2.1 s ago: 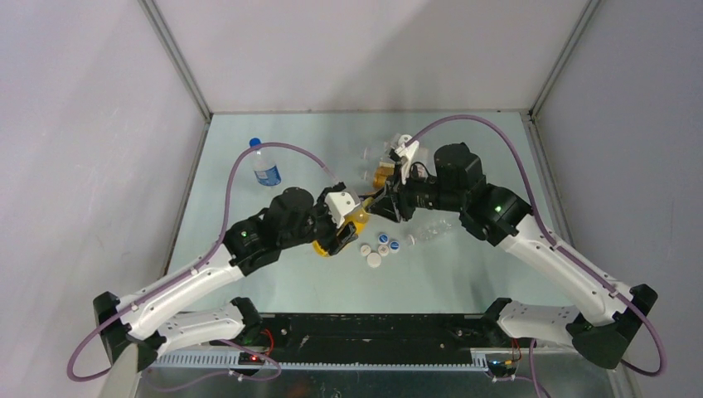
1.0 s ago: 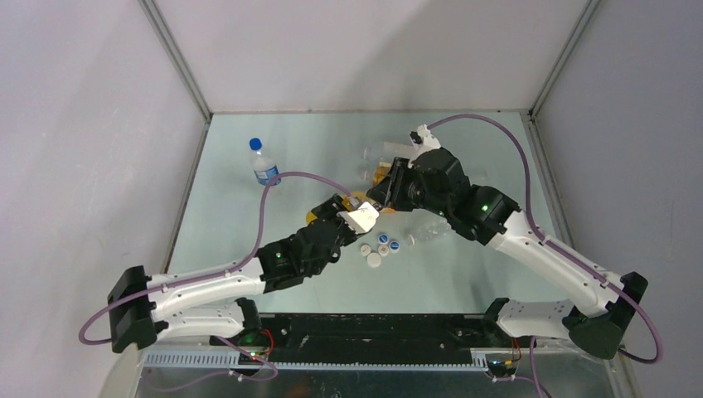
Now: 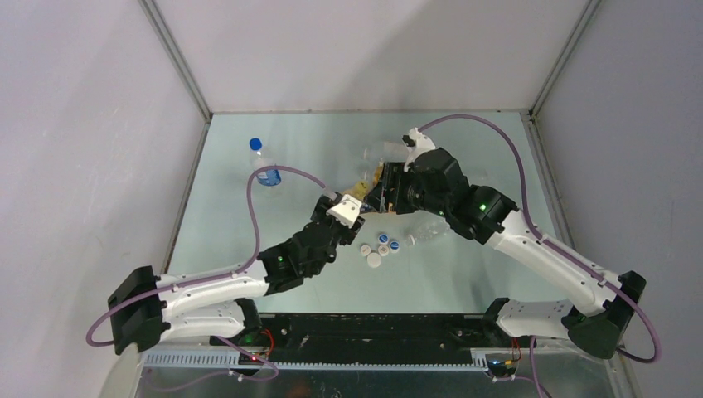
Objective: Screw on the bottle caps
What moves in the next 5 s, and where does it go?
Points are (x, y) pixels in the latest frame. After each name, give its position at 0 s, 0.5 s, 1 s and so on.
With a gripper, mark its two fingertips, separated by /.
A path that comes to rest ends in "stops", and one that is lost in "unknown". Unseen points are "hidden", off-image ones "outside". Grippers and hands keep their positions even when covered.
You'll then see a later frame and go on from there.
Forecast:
yellow juice bottle: (346, 210) (352, 215) (358, 223) (360, 224) (361, 225) (363, 227) (366, 230) (369, 233) (368, 234) (368, 236) (361, 233)
yellow bottle cap: (361, 188) (363, 194) (369, 201) (371, 204) (372, 205) (373, 207) (377, 210) (381, 212) stops
robot's left gripper: (337, 200)/(357, 212) (343, 207)/(361, 221) (356, 211)/(371, 228) (360, 212)/(374, 230) (360, 213)/(374, 232) (361, 214)/(375, 233) (368, 217)/(379, 237) (368, 221)/(378, 242) (368, 223)/(377, 245) stops
robot's right gripper: (366, 198)/(384, 197) (386, 190)/(401, 181) (382, 193)/(391, 182) (371, 199)/(378, 190) (369, 200)/(376, 191) (378, 198)/(387, 181) (391, 226)/(393, 205) (389, 226)/(389, 206) (380, 223)/(379, 204) (380, 226)/(380, 209) (379, 224)/(379, 214)

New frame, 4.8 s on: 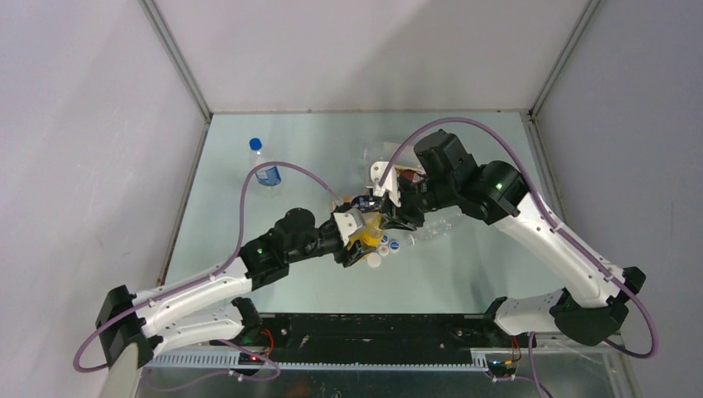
yellow juice bottle: (368, 236) (346, 225) (335, 218) (335, 224) (341, 242) (346, 252) (347, 252) (347, 250) (343, 241) (346, 228) (352, 235)
yellow bottle cap: (381, 218) (371, 214) (360, 210) (356, 211) (362, 220) (368, 230) (370, 230) (371, 229) (372, 219) (376, 204) (385, 215)
robot's left gripper: (367, 225)/(376, 247) (350, 215)/(364, 234) (328, 205)/(345, 220) (332, 213)/(348, 230) (345, 230)/(354, 251) (347, 241)/(353, 263) (349, 239)/(355, 262) (352, 239)/(358, 261) (348, 227)/(357, 248) (348, 210)/(360, 231) (355, 223)/(362, 246)
robot's right gripper: (380, 224)/(380, 214) (371, 215)/(376, 207) (358, 206)/(366, 207) (353, 195)/(374, 181) (369, 223)/(372, 196) (368, 238)/(366, 217) (369, 242)/(367, 226) (371, 237)/(370, 226) (372, 220)/(376, 213) (375, 203)/(385, 204) (401, 220)/(403, 202)

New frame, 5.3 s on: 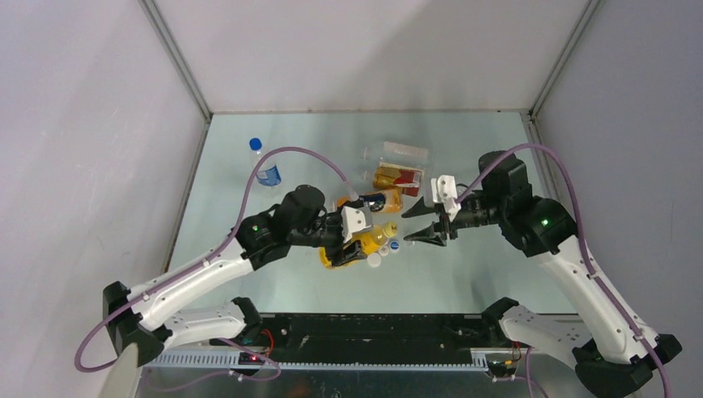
yellow juice bottle: (357, 245) (359, 249) (358, 250) (356, 251) (352, 238) (345, 213) (350, 221) (356, 242) (359, 248) (359, 246) (355, 222)
yellow bottle cap: (391, 229) (395, 233) (394, 235) (393, 235) (391, 224) (388, 206) (382, 209) (392, 230) (397, 237) (397, 235) (388, 215)
robot's left gripper: (363, 232)/(367, 255) (366, 236)/(369, 259) (365, 238)/(367, 261) (365, 239)/(367, 262) (358, 227)/(364, 250) (350, 203)/(361, 224) (348, 213)/(357, 236) (364, 232)/(367, 256) (366, 234)/(369, 259) (365, 235)/(368, 259) (352, 209)/(361, 231)
robot's right gripper: (403, 237)/(402, 217) (400, 244)/(396, 225) (398, 243)/(394, 227) (393, 242)/(390, 229) (387, 229)/(389, 219) (386, 204)/(393, 204) (401, 225)/(408, 201) (403, 243)/(400, 216) (399, 247)/(395, 228) (395, 242)/(393, 231) (387, 214)/(393, 212)

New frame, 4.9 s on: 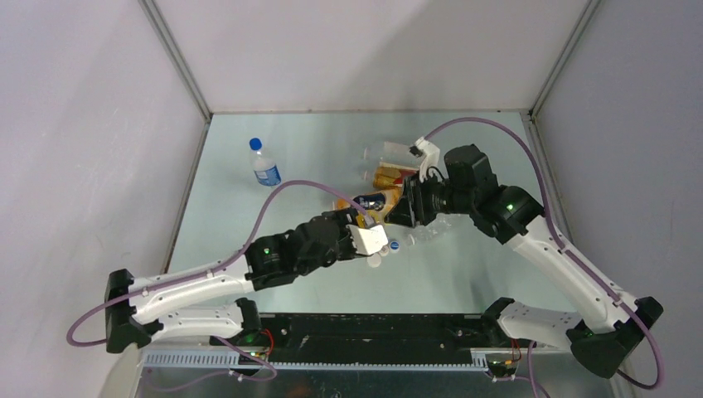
yellow juice bottle: (355, 222) (355, 218) (362, 238) (367, 244) (367, 245) (358, 229) (356, 222) (363, 240) (363, 247) (362, 245) (358, 230)
yellow bottle cap: (389, 215) (386, 210) (393, 227) (403, 235) (403, 235) (393, 224) (388, 215) (394, 232) (397, 239) (398, 236) (392, 222)
robot's left gripper: (353, 212)/(362, 234) (350, 206)/(361, 228) (362, 225)/(366, 250) (373, 231)/(375, 255) (375, 232)/(377, 256) (362, 218)/(370, 241) (356, 208)/(366, 229) (366, 227)/(370, 252) (370, 235)/(372, 259) (370, 234)/(372, 259) (358, 220)/(364, 243)
robot's right gripper: (387, 217)/(393, 213) (399, 208)/(409, 199) (408, 233)/(412, 209) (409, 245)/(407, 221) (403, 241)/(402, 231) (389, 226)/(393, 220) (393, 217)/(403, 202) (406, 245)/(404, 221) (399, 246)/(395, 226) (398, 244)/(396, 233) (387, 225)/(390, 221)

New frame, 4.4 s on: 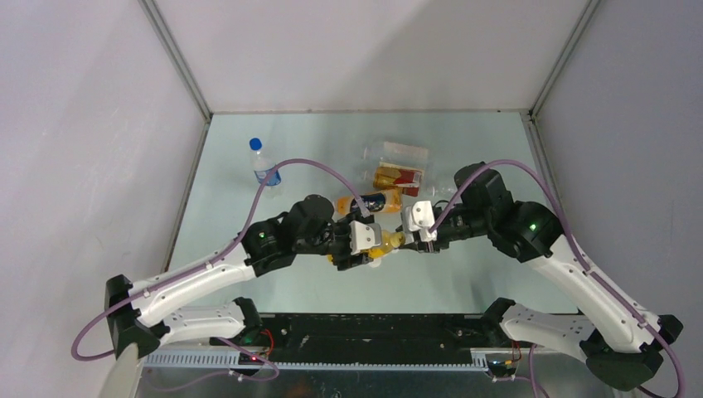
yellow juice bottle: (362, 247) (359, 232) (355, 219) (353, 228) (353, 238) (356, 236) (355, 239) (355, 241) (355, 241) (353, 238) (349, 228)
yellow bottle cap: (399, 239) (393, 225) (386, 212) (384, 215) (385, 219) (386, 216) (386, 220) (386, 223) (385, 224) (382, 220) (373, 204)
robot's left gripper: (370, 234)/(373, 258) (361, 224)/(366, 247) (353, 208)/(362, 229) (356, 222)/(363, 244) (357, 222)/(364, 243) (359, 218)/(368, 240) (361, 225)/(367, 247) (359, 226)/(365, 249) (359, 226)/(365, 249) (357, 225)/(364, 248) (355, 217)/(365, 237)
robot's right gripper: (398, 246)/(396, 232) (390, 229)/(391, 225) (383, 215)/(392, 208) (399, 233)/(412, 197) (393, 232)/(409, 199) (389, 237)/(402, 205) (384, 232)/(389, 197) (386, 232)/(386, 212) (385, 231)/(385, 219) (382, 229)/(383, 219) (375, 216)/(385, 206)

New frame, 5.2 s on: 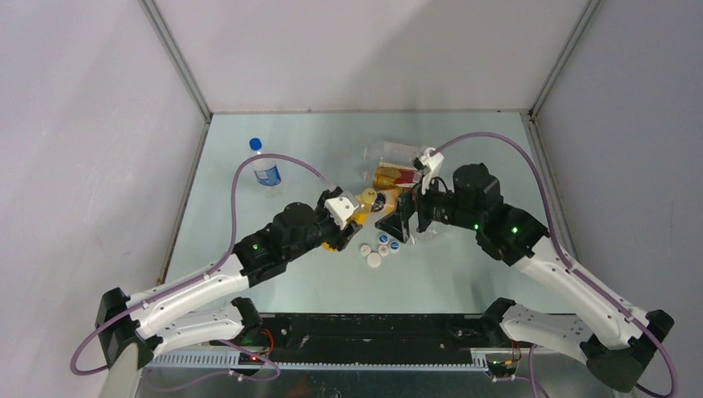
yellow juice bottle: (347, 223) (355, 194) (361, 183) (361, 183) (360, 188) (357, 192) (342, 200) (294, 206) (269, 209) stops
yellow bottle cap: (369, 196) (354, 157) (349, 146) (347, 149) (344, 156) (342, 160) (328, 168) hidden hidden hidden hidden
robot's left gripper: (347, 207)/(361, 224) (350, 182)/(368, 193) (357, 176)/(375, 184) (349, 173)/(374, 182) (318, 152)/(348, 157) (348, 155)/(362, 160) (334, 161)/(344, 165) (280, 174)/(292, 174) (247, 179)/(257, 176) (248, 179)/(258, 175) (244, 185)/(264, 178)
robot's right gripper: (376, 223)/(396, 201) (362, 236)/(381, 211) (352, 217)/(367, 201) (354, 218)/(369, 200) (356, 222)/(370, 203) (354, 223)/(367, 204) (356, 230)/(373, 205) (387, 210)/(412, 188) (419, 199)/(450, 178) (439, 196)/(475, 177) (459, 186)/(500, 172)

